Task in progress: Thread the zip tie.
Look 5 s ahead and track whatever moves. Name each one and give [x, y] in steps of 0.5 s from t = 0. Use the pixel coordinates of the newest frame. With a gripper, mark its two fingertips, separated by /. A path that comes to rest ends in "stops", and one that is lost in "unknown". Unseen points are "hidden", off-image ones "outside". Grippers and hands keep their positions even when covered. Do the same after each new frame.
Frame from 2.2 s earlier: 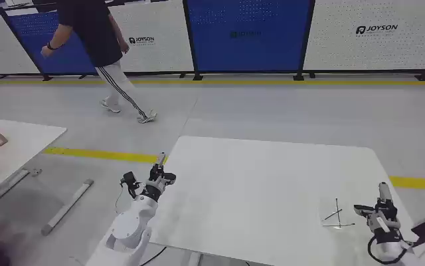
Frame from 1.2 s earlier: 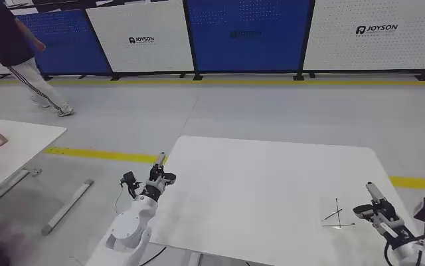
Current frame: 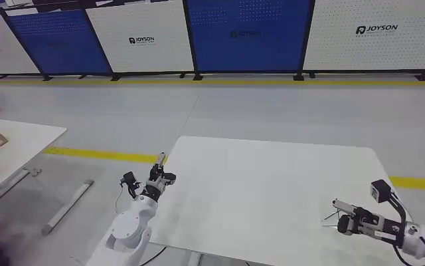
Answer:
robot's right gripper: [335, 202]/[338, 224] [338, 214]/[339, 227] [337, 217]/[343, 226] [358, 207]/[360, 224] [352, 204]/[361, 226] [347, 206]/[362, 229] [347, 201]/[361, 225] [346, 211]/[357, 227] [347, 216]/[356, 227] [348, 218]/[355, 227] [354, 221]/[355, 221]

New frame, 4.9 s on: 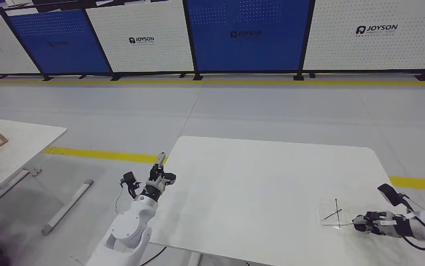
black zip tie: [338, 225] [342, 218] [344, 213] [334, 210] [313, 208] [307, 206] [292, 201] [280, 197] [275, 195] stops
robot's left gripper: [170, 174]/[162, 152] [170, 174]/[162, 152] [170, 174]/[162, 152] [170, 174]/[162, 152] [170, 174]/[162, 152] [170, 174]/[162, 152] [170, 174]/[162, 152] [184, 174]/[174, 145] [198, 176]/[187, 146] [212, 182]/[198, 148] [223, 186]/[208, 151]
robot's right gripper: [353, 222]/[354, 222] [361, 212]/[361, 213] [361, 213]/[361, 213] [349, 210]/[349, 210] [329, 207]/[329, 207] [319, 205]/[319, 205] [296, 195]/[296, 195] [291, 192]/[291, 192] [287, 192]/[287, 192] [284, 193]/[284, 193] [284, 195]/[284, 195]

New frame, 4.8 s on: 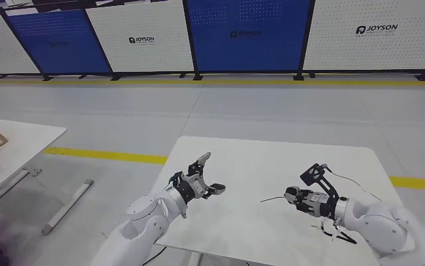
black zip tie: [275, 198] [269, 197] [268, 196] [266, 198] [264, 199] [263, 199] [263, 199] [264, 199] [260, 195] [258, 194] [255, 190]
robot's left gripper: [223, 186]/[208, 150] [233, 193]/[224, 157] [246, 203]/[239, 166] [252, 209]/[242, 167] [256, 212]/[249, 169] [261, 221]/[254, 177] [265, 216]/[259, 181] [264, 198]/[264, 198] [262, 195]/[262, 194] [257, 190]/[257, 189] [254, 187]/[254, 186]
robot's right gripper: [284, 195]/[284, 195] [277, 194]/[277, 194] [275, 194]/[275, 193] [273, 195]/[273, 195] [272, 197]/[272, 196] [270, 198]/[270, 197] [270, 198]/[270, 197] [270, 198]/[270, 197] [265, 205]/[277, 186] [276, 202]/[292, 189] [278, 199]/[291, 189]

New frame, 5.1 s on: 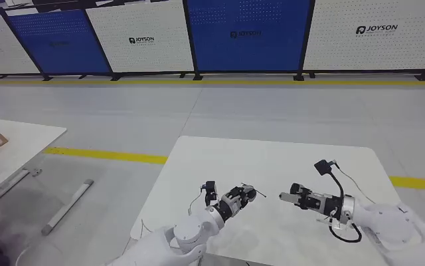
robot's left gripper: [253, 185]/[253, 185] [251, 181]/[251, 181] [256, 182]/[256, 182] [255, 181]/[255, 181] [256, 179]/[256, 178] [255, 179]/[255, 178] [254, 190]/[254, 171] [243, 198]/[251, 176] [248, 199]/[254, 177] [249, 197]/[254, 176] [253, 188]/[255, 181]
robot's right gripper: [281, 196]/[290, 191] [278, 193]/[282, 196] [277, 188]/[276, 197] [274, 185]/[273, 195] [269, 183]/[268, 192] [265, 188]/[265, 188] [266, 189]/[266, 189] [266, 189]/[266, 189] [263, 192]/[263, 192] stops

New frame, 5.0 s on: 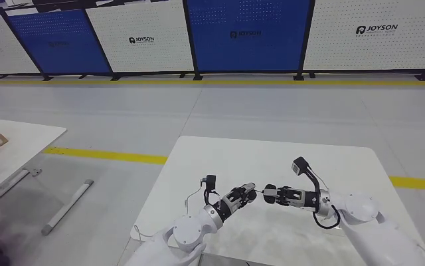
black zip tie: [252, 190] [252, 190] [252, 190] [252, 190] [249, 188] [245, 181] [235, 163] [231, 162] [230, 163] [239, 175] [239, 185]
robot's left gripper: [253, 188]/[255, 181] [255, 188]/[256, 186] [255, 188]/[255, 188] [255, 188]/[255, 187] [249, 184]/[249, 184] [248, 182]/[248, 182] [235, 158]/[235, 158] [234, 159]/[234, 159] [229, 158]/[229, 158] [244, 175]/[244, 175] [242, 181]/[242, 181]
robot's right gripper: [262, 192]/[262, 192] [262, 192]/[262, 192] [262, 192]/[262, 192] [264, 188]/[264, 192] [297, 184]/[287, 195] stops

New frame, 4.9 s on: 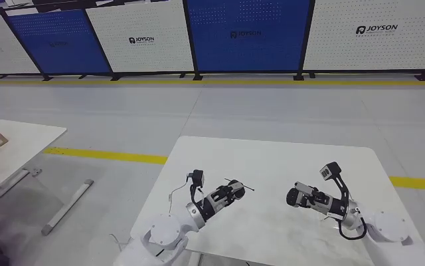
black zip tie: [240, 184] [236, 186] [232, 188] [230, 175] [226, 169] [222, 165] [218, 162] [230, 174] [230, 179] [232, 189] [232, 194]
robot's left gripper: [243, 182]/[243, 182] [241, 183]/[241, 182] [235, 187]/[235, 187] [233, 173]/[233, 173] [226, 169]/[226, 169] [224, 163]/[224, 163] [220, 159]/[220, 159] [232, 172]/[232, 172] [234, 178]/[234, 178] [235, 186]/[235, 186] [237, 191]/[237, 191]

